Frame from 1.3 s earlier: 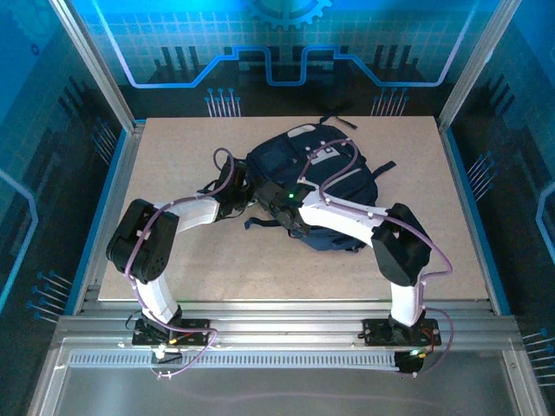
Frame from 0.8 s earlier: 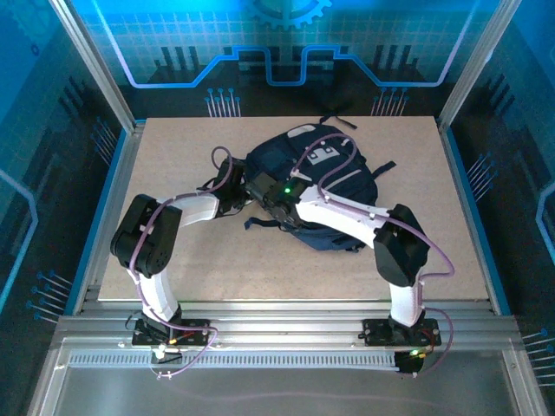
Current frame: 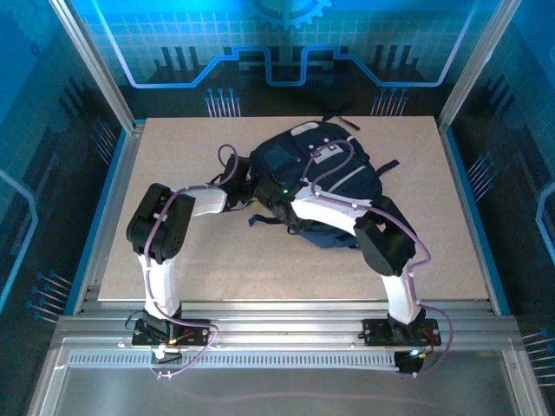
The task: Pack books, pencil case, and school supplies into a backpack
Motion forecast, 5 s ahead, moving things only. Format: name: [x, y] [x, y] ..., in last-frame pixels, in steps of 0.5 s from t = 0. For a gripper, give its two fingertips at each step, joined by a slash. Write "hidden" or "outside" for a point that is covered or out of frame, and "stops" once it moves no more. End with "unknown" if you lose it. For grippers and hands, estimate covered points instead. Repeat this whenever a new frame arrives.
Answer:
navy blue backpack: [317, 180] [317, 180] [317, 180] [309, 179] [295, 177] [286, 176] [282, 175] [280, 175] [277, 174] [277, 175] [286, 177]
left gripper: [258, 190]/[256, 194] [274, 189]/[269, 203] [287, 187]/[279, 205] [283, 185]/[273, 201] [269, 182]/[258, 196] [254, 171]/[241, 188] [250, 171]/[234, 193] [255, 183]/[240, 208] [266, 187]/[253, 213] [266, 193]/[256, 215] [262, 194]/[254, 210]
right gripper: [254, 195]/[257, 198] [272, 187]/[279, 206] [283, 189]/[292, 212] [303, 192]/[309, 213] [329, 192]/[330, 210] [321, 198]/[322, 212] [301, 201]/[305, 214] [292, 200]/[299, 213] [287, 198]/[294, 212] [284, 200]/[290, 215] [291, 202]/[298, 217]

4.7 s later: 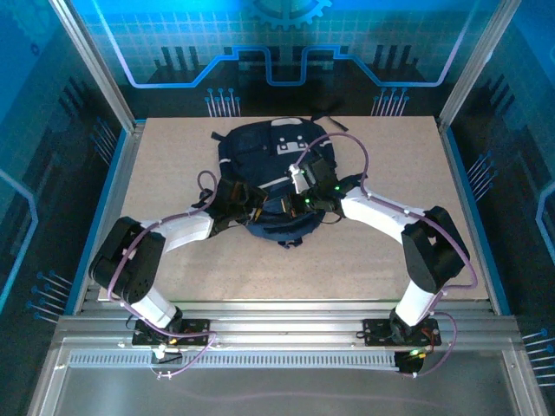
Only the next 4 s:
navy blue backpack: [277, 176] [292, 178] [283, 178] [277, 179] stops
left gripper: [266, 196]/[257, 216] [258, 193]/[251, 206] [247, 186]/[238, 199] [248, 192]/[240, 206] [249, 197]/[242, 213] [254, 188]/[243, 208] [253, 181]/[240, 204] [224, 187]/[219, 199] [209, 196]/[208, 205]
right gripper: [283, 201]/[289, 216] [297, 202]/[304, 218] [315, 189]/[323, 205] [292, 195]/[303, 210] [269, 201]/[282, 215] [284, 194]/[297, 210] [304, 191]/[315, 207] [344, 206]/[348, 217] [359, 205]/[360, 215]

